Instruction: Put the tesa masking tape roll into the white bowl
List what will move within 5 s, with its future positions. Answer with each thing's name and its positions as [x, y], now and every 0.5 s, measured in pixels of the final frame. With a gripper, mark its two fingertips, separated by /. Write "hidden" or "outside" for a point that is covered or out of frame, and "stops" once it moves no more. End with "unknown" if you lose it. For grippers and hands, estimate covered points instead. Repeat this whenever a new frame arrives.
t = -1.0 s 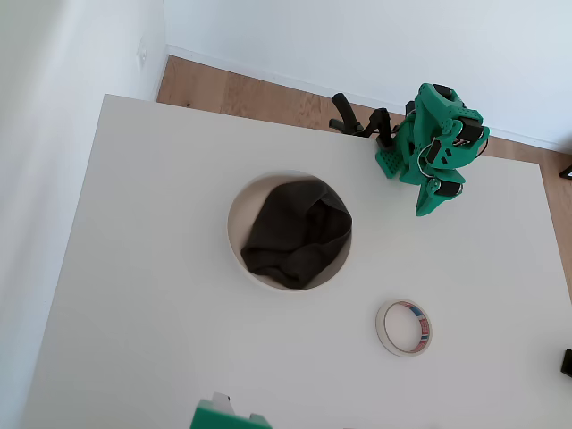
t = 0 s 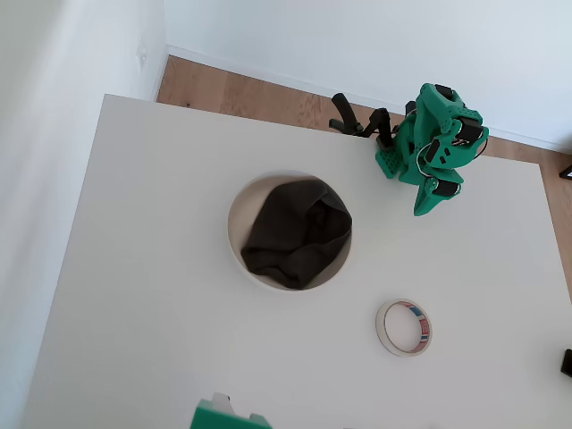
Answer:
tesa masking tape roll: [404, 328] [404, 328] [404, 328] [404, 328] [404, 328] [404, 328] [404, 328] [405, 326] [414, 317] [436, 321] [391, 274]
gripper: [415, 215]/[415, 215] [410, 231]/[410, 231] [423, 275]/[423, 275] [385, 288]/[384, 295] [395, 291]/[394, 311] [397, 292]/[396, 311] [399, 294]/[398, 312] [400, 291]/[399, 306] [406, 292]/[406, 295] [422, 296]/[422, 299] [399, 265]/[399, 267]

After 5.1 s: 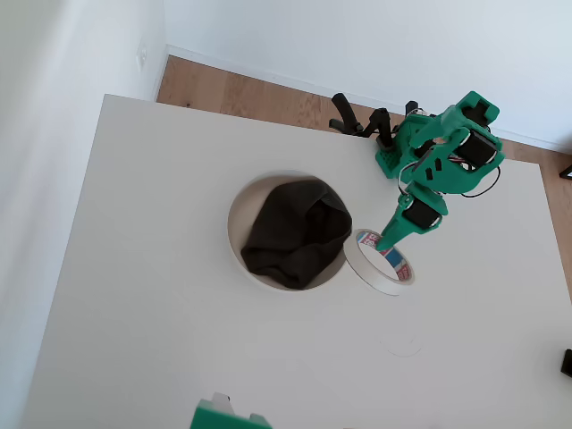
tesa masking tape roll: [379, 262] [314, 242] [262, 231] [260, 250] stops
gripper: [375, 247]/[375, 248] [285, 193]/[283, 193] [280, 225]/[278, 226] [279, 233]/[269, 238] [277, 229]/[277, 229] [301, 235]/[301, 235] [440, 234]/[440, 234] [460, 211]/[460, 211] [438, 217]/[438, 217] [426, 216]/[426, 216] [419, 216]/[419, 216]

